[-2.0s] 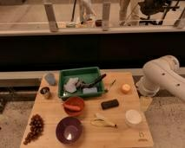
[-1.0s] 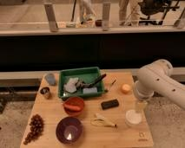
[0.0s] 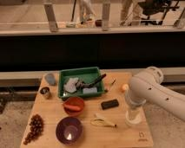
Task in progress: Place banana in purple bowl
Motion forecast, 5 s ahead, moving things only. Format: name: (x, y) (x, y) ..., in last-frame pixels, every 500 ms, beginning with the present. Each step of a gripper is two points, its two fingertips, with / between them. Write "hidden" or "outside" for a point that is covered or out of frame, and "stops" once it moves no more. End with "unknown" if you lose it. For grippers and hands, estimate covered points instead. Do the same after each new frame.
robot's right gripper: (130, 118)/(121, 96) (125, 121)/(115, 99) (119, 124)/(109, 102) (116, 127)/(107, 105) (114, 129)/(104, 107) (112, 131)/(103, 109) (111, 131)/(103, 110) (111, 131)/(104, 110) stops

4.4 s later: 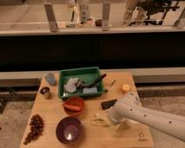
yellow peeled banana: (103, 122) (103, 122) (103, 122) (103, 122) (102, 122) (103, 122) (105, 118) (91, 121) (72, 128) (61, 133) (66, 132)
robot's right gripper: (110, 131)/(104, 111) (110, 131)/(104, 111) (110, 132)/(104, 111) (110, 131)/(105, 112) (105, 127)/(102, 118) (103, 122)/(102, 121) (105, 118)/(105, 116) (92, 119)/(91, 117) (71, 125)/(70, 124) (66, 134)/(56, 128) (78, 133)/(61, 119)

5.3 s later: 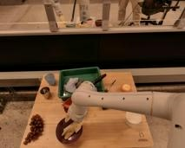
robot's right gripper: (80, 132)/(64, 117) (86, 126)/(74, 108) (86, 125)/(75, 106) stops

